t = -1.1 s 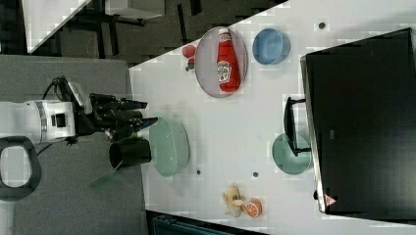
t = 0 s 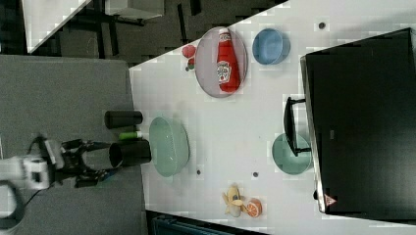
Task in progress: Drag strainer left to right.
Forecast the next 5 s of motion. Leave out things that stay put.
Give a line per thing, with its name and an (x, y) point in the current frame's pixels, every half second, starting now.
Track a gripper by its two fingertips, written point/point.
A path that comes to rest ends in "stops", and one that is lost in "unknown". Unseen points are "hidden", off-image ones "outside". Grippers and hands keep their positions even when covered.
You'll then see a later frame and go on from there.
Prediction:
green oval strainer: (169, 146) (169, 146) (169, 146) (172, 145) (176, 144) (179, 143) (185, 143) (198, 142) (210, 141) (221, 139) (233, 138)
black robot gripper: (114, 145)/(119, 170) (136, 145)/(140, 169) (158, 145)/(161, 168) (175, 136)/(179, 161) (180, 132)/(185, 159) (183, 131)/(187, 157) (189, 129)/(193, 156) (203, 127)/(207, 155) (216, 125)/(220, 155) (229, 123)/(232, 154) (242, 120)/(247, 151)

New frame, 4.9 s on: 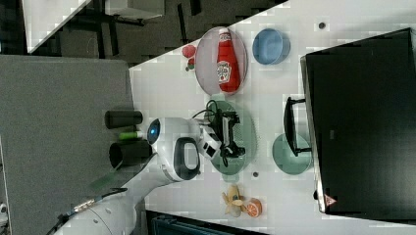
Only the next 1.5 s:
green oval strainer: (231, 138) (238, 138) (244, 138) (247, 138)
black robot gripper: (239, 119)/(245, 151) (249, 121)/(254, 151) (259, 122)/(263, 151) (215, 118)/(223, 148)

